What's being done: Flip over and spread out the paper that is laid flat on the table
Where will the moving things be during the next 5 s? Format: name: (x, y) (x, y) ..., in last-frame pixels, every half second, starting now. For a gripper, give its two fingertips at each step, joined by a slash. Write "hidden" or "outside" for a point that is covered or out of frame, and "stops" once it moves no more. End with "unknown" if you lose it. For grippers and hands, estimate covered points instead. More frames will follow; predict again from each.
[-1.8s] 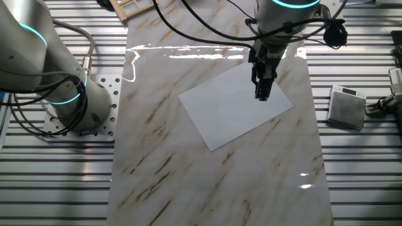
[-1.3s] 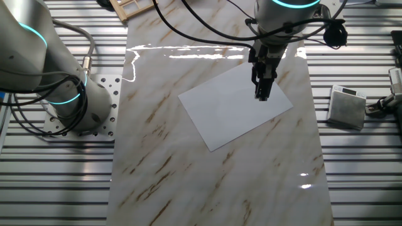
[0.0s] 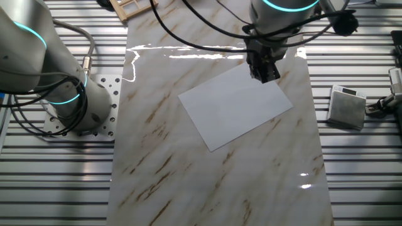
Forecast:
gripper: (253, 72)/(255, 77) (253, 71)/(255, 77) (253, 72)/(256, 77) (253, 72)/(255, 77) (253, 72)/(255, 77) (258, 73)/(258, 73) (257, 70)/(257, 70) (263, 64)/(263, 64) (262, 58)/(262, 58) (260, 51)/(260, 51) (259, 51)/(259, 51)

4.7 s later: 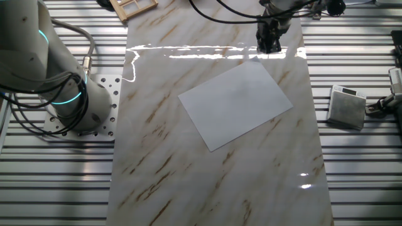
gripper: (259, 51)/(259, 51) (259, 51)/(259, 51) (260, 50)/(260, 51) (263, 43)/(265, 54) (263, 46)/(265, 57) (260, 49)/(263, 58) (258, 51)/(260, 61) (257, 52)/(260, 61) (256, 53)/(259, 62) stops

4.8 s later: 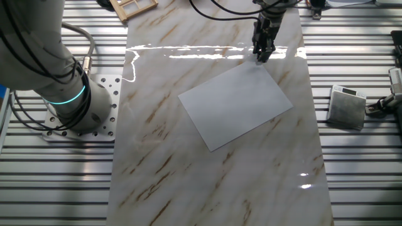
white sheet of paper: (234, 103) (234, 103) (235, 103) (236, 97) (237, 94) stops
gripper: (256, 55)/(258, 63) (256, 58)/(257, 62) (256, 59)/(256, 60) (257, 50)/(257, 50) (260, 43)/(260, 43) (263, 47)/(263, 47) stops

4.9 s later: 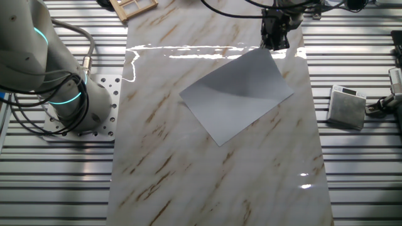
white sheet of paper: (237, 95) (238, 89) (237, 82) (235, 75) (234, 69) (235, 65) (234, 65) (234, 64) (234, 57) (231, 41) (226, 32)
gripper: (263, 47)/(263, 47) (263, 47)/(263, 47) (261, 28)/(261, 28) (260, 20)/(260, 20) (264, 14)/(264, 14) (267, 11)/(267, 11) (265, 11)/(265, 11) (265, 11)/(265, 11) (265, 11)/(265, 11) outside outside

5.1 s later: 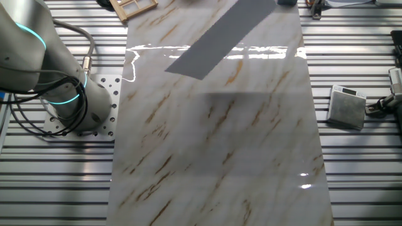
white sheet of paper: (225, 31) (227, 55) (233, 65) (239, 75) (241, 76) (243, 78) (243, 79) (230, 97) (213, 77) stops
gripper: outside (261, 14)/(261, 14) (262, 20)/(262, 20) (264, 23)/(264, 23) (267, 26)/(267, 26) (268, 29)/(268, 29) (268, 29)/(268, 29) (268, 28)/(269, 29) (263, 21)/(274, 33) (265, 21)/(269, 26) (266, 23)/(266, 23)

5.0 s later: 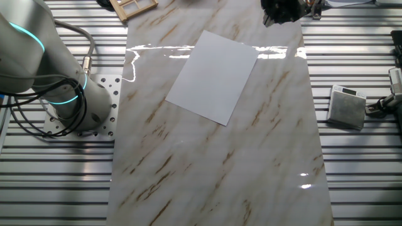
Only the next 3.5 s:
gripper: (266, 23)/(266, 23) (266, 23)/(266, 23) (267, 26)/(267, 26) (270, 61)/(270, 61) (282, 90)/(282, 90) (282, 93)/(282, 93) (282, 94)/(282, 94) (283, 118)/(283, 118)

